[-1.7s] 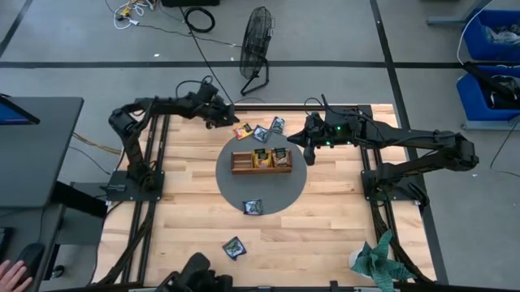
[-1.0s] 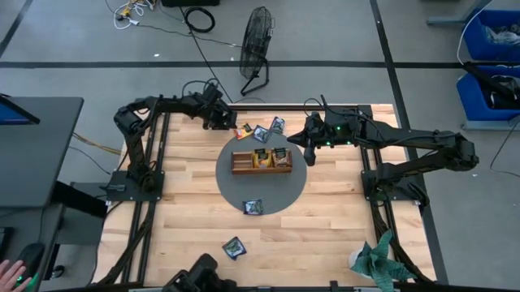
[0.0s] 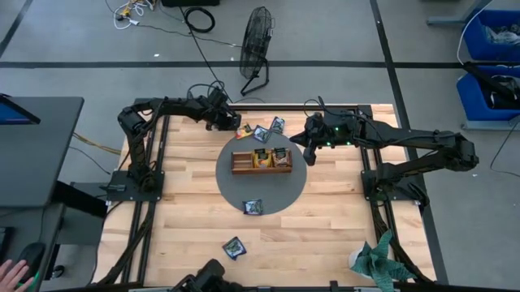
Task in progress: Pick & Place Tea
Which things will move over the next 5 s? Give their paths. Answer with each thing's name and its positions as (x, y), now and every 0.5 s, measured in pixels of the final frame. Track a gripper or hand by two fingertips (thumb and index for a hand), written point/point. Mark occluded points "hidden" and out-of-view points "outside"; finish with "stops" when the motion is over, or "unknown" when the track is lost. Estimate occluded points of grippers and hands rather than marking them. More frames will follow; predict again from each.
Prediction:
yellow tea packet: (244, 131) (248, 125) (251, 119) (256, 116) (262, 126) (264, 130) (266, 131) (272, 134) (271, 140) (265, 148) (260, 155)
human hand: (33, 278)/(28, 267) (37, 274)/(30, 263) (40, 270)/(32, 258) (43, 267)/(35, 255) (44, 267)/(37, 255) (46, 266)/(39, 255) (47, 265)/(40, 253) (47, 262)/(40, 250) stops
robot's left gripper: (236, 130)/(237, 130) (237, 127)/(237, 127) (239, 109)/(239, 109) (250, 113)/(250, 113) (257, 125)/(257, 125) (258, 126)/(258, 126) (257, 126)/(258, 126) (243, 120)/(245, 124) (226, 108)/(227, 111) (214, 103)/(215, 105) (214, 105)/(215, 108)
robot's right gripper: (290, 139)/(290, 139) (290, 139)/(290, 139) (286, 129)/(286, 128) (279, 127)/(282, 122) (270, 132)/(273, 125) (269, 131)/(270, 130) (272, 130)/(272, 130) (282, 135)/(282, 135) (274, 137)/(274, 137) (268, 150)/(268, 150) (264, 157)/(264, 157)

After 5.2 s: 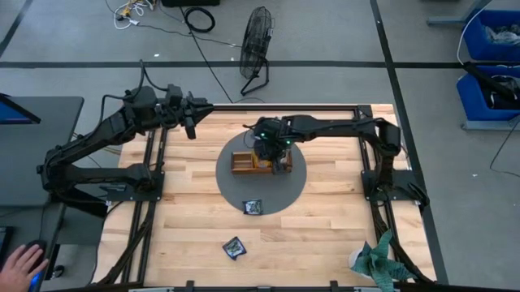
robot's left gripper: (214, 105)/(215, 108) (214, 105)/(215, 108) (214, 105)/(215, 108) (214, 109)/(215, 111) (216, 116)/(217, 119) (224, 128)/(224, 130) (226, 141)/(227, 143) (226, 152)/(227, 154) (224, 160)/(224, 163) (227, 168)/(227, 169) (226, 187)/(226, 187)
robot's right gripper: (264, 159)/(264, 159) (264, 163)/(264, 163) (263, 163)/(262, 161) (264, 164)/(264, 158) (251, 160)/(250, 160) (244, 156)/(244, 156) (267, 151)/(267, 151) (293, 162)/(293, 162) (301, 171)/(301, 171) (312, 170)/(312, 170) (317, 171)/(317, 171)

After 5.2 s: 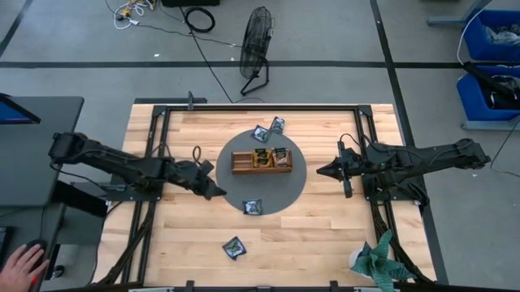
dark blue tea packet: (253, 207) (253, 207) (253, 207) (253, 207) (253, 207) (256, 208) (267, 193) (285, 175) (293, 166) (299, 159) (300, 159)
robot's left gripper: (227, 194)/(227, 194) (228, 198)/(234, 197) (234, 203)/(242, 201) (244, 209)/(252, 207) (244, 207)/(250, 206) (247, 205)/(247, 205) (260, 192)/(260, 192) (276, 175)/(276, 175) (288, 162)/(288, 162) (292, 157)/(292, 157) (292, 157)/(292, 157)
robot's right gripper: (317, 172)/(317, 172) (317, 172)/(317, 172) (317, 172)/(317, 172) (317, 172)/(317, 172) (317, 173)/(317, 173) (317, 173)/(317, 173) (316, 169)/(316, 168) (315, 161)/(315, 160) (313, 162)/(313, 154) (308, 164)/(308, 155) (308, 161)/(308, 159)

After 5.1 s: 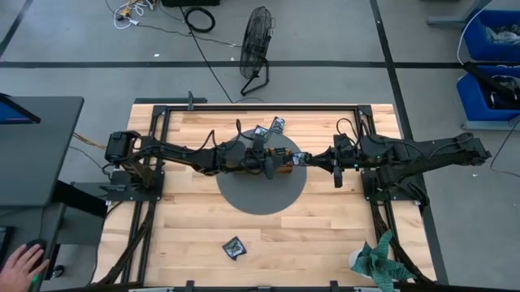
dark blue tea packet: (300, 159) (301, 158) (296, 153) (275, 149) (251, 144) (240, 144) (245, 153) stops
robot's left gripper: (292, 157)/(292, 157) (290, 155)/(291, 156) (265, 137)/(266, 139) (243, 127)/(244, 129) (217, 125)/(217, 128) (201, 123)/(202, 126) stops
robot's right gripper: (308, 161)/(308, 160) (308, 160)/(308, 160) (309, 154)/(309, 154) (284, 150)/(284, 150) (259, 144)/(259, 144) (246, 143)/(246, 143) (250, 151)/(250, 151) (248, 151)/(248, 151) (246, 152)/(246, 152) (247, 155)/(247, 155) (246, 156)/(246, 154)

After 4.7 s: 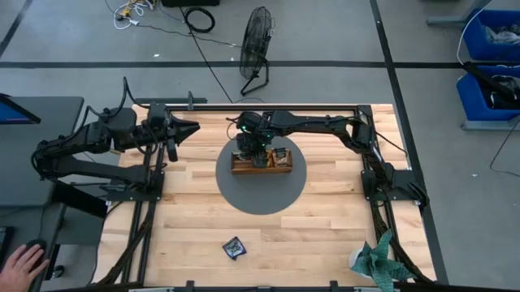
robot's left gripper: (199, 123)/(200, 126) (199, 123)/(200, 126) (200, 125)/(201, 128) (203, 127)/(204, 130) (207, 129)/(208, 131) (222, 154)/(222, 157) (230, 189)/(230, 192) (231, 221)/(231, 225) (235, 227)/(235, 238) (236, 235)/(236, 245) (237, 235)/(236, 245)
robot's right gripper: (247, 155)/(247, 154) (245, 153)/(245, 148) (245, 154)/(245, 147) (237, 156)/(237, 155) (259, 143)/(259, 143) (286, 149)/(286, 149) (298, 163)/(298, 163) (301, 169)/(301, 169) (301, 170)/(301, 170) stops

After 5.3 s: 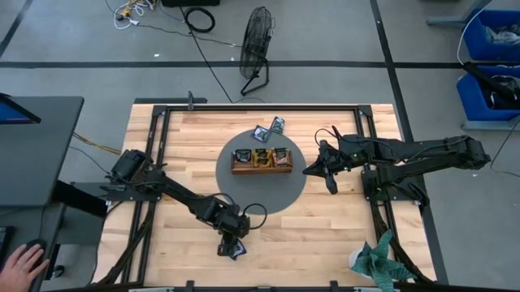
dark blue tea packet: (234, 248) (232, 250) (236, 247) (247, 224) (259, 201) (265, 187) (265, 185) (264, 186) (265, 185) (272, 171) (276, 152)
robot's left gripper: (237, 236)/(235, 246) (234, 245)/(233, 245) (239, 236)/(239, 236) (246, 218)/(246, 218) (258, 193)/(258, 193) (265, 176)/(265, 176) (264, 176)/(264, 176) (264, 176)/(264, 176) (265, 176)/(265, 176) (269, 163)/(270, 167) (261, 134)/(264, 144)
robot's right gripper: (303, 173)/(303, 173) (303, 172)/(303, 172) (303, 172)/(303, 171) (302, 171)/(302, 171) (299, 173)/(299, 171) (287, 181)/(287, 174) (268, 184)/(269, 175) (265, 184)/(267, 177) (266, 182)/(266, 181) (273, 171)/(273, 171) (281, 149)/(281, 149)

